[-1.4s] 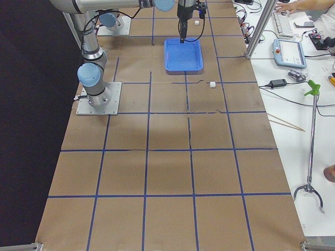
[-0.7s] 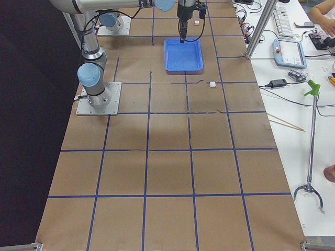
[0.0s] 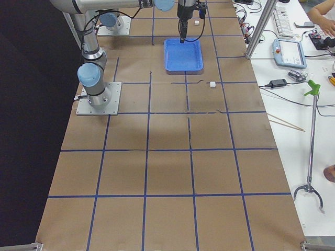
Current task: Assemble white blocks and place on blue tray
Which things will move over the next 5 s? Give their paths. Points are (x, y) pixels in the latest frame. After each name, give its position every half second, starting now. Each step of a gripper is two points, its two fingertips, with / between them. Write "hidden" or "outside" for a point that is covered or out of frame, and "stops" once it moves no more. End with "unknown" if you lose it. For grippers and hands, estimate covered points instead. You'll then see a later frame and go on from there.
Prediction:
white block: (197, 22) (197, 22) (197, 22) (197, 22) hidden hidden hidden hidden hidden (182, 37) (184, 45)
robot's left gripper: outside outside outside/(191, 1) (195, 9)/(195, 14) (194, 18)/(194, 23) (196, 21)/(196, 26) (196, 23)/(196, 25) (197, 22)/(197, 24) (191, 28)/(189, 30) (184, 36)/(181, 37) (185, 45)/(181, 46)
robot's right gripper: (182, 33)/(182, 43) (182, 33)/(182, 43) (183, 33)/(186, 44) (182, 35)/(190, 44) (182, 38)/(196, 44) (192, 41)/(208, 43) (200, 47)/(215, 47) (202, 58)/(217, 58) (206, 66)/(220, 65) (206, 74)/(220, 73) (206, 81)/(219, 80)

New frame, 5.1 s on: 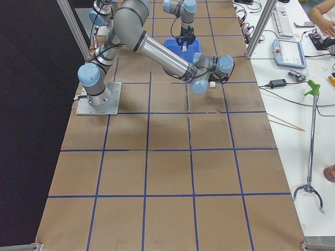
white block: (213, 84) (213, 84) (213, 84) (213, 83) (213, 79) (213, 75) (202, 66) (190, 56) (185, 56) (183, 56) (182, 56)
robot's left gripper: (186, 49)/(182, 49) (184, 54)/(180, 54) (184, 53)/(179, 53) (188, 48)/(177, 49) (189, 24)/(177, 25) (181, 4)/(170, 6) outside/(175, 4) outside/(181, 2) outside outside outside
robot's right gripper: (206, 82)/(219, 81) (206, 85)/(219, 85) (206, 85)/(218, 85) (209, 85)/(215, 85) (211, 85)/(216, 85) (211, 77)/(216, 77) (198, 65)/(203, 65) (186, 56)/(191, 56) (181, 56)/(186, 56) stops

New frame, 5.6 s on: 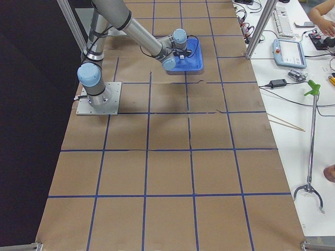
robot's right gripper: (180, 57)/(184, 57) (179, 57)/(184, 58) (179, 57)/(183, 57) (179, 57)/(183, 57) (179, 57)/(183, 57) (178, 57)/(183, 57) (178, 57)/(184, 57) (177, 57)/(185, 57) (176, 56)/(187, 56) (177, 52)/(189, 54) (181, 49)/(193, 53)

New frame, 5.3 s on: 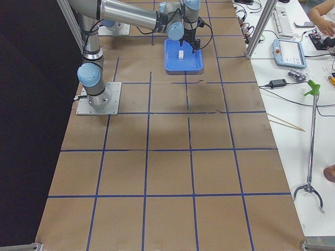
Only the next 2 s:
robot's right gripper: (182, 46)/(193, 53) (184, 37)/(192, 46) (181, 29)/(183, 39) (176, 32)/(175, 41) (175, 32)/(173, 42)

